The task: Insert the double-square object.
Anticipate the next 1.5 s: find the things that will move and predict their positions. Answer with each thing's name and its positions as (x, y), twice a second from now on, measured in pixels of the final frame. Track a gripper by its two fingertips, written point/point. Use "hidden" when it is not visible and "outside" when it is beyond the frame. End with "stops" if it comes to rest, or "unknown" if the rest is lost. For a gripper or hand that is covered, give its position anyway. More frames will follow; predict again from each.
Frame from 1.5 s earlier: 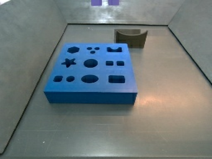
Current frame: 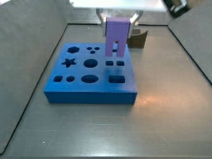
purple double-square peg: (117, 36) (116, 45) (118, 52) (118, 60)
robot gripper: (104, 36)/(130, 38) (104, 44)/(128, 46) (108, 52)/(130, 53) (108, 60)/(129, 61)

